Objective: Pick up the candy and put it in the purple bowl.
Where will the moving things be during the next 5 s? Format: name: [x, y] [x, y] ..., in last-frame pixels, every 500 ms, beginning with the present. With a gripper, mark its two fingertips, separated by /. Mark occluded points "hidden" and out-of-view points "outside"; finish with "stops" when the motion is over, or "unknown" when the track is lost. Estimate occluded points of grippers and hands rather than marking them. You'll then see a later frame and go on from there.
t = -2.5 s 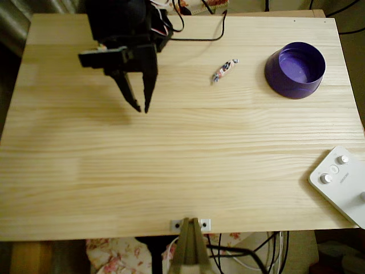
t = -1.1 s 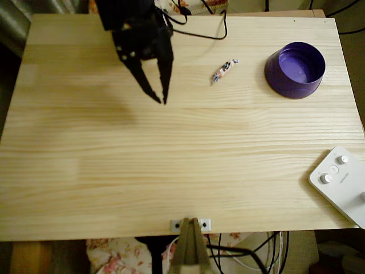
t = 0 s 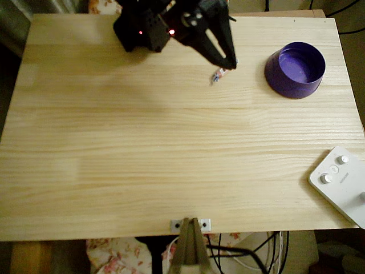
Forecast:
gripper: [234, 69]/[233, 70] [258, 69]/[257, 70] [257, 58]/[257, 58] [243, 56]/[243, 57] [237, 54]/[238, 55] [219, 61]/[220, 61] [233, 58]/[233, 59] [226, 62]/[232, 67] [215, 63]/[223, 73] [220, 63]/[228, 73] [221, 66]/[229, 76]

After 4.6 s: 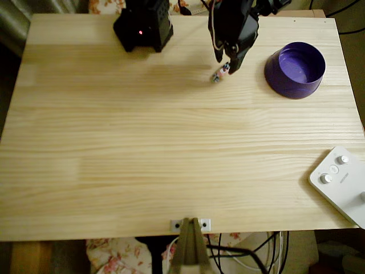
wrapped candy: [225, 70] [225, 70] [225, 67] [235, 62] [260, 57] [291, 50] [313, 42] [311, 50] [299, 68] [297, 69] [298, 71]
gripper: [220, 64]/[229, 74] [221, 66]/[229, 76] [223, 68]/[228, 73] [233, 62]/[236, 67] [253, 56]/[253, 62] [289, 51]/[289, 58] [314, 41]/[315, 48] [315, 44]/[316, 50] [317, 49]/[320, 62] [305, 49]/[305, 50] [273, 59]/[273, 59]

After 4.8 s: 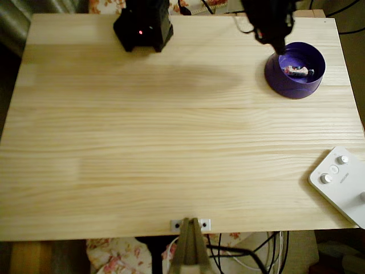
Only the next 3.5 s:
gripper: [284, 54]/[284, 55] [253, 68]/[252, 69] [210, 82]/[210, 83] [171, 100]/[171, 101] [146, 108]/[146, 108] [141, 108]/[140, 108] stops

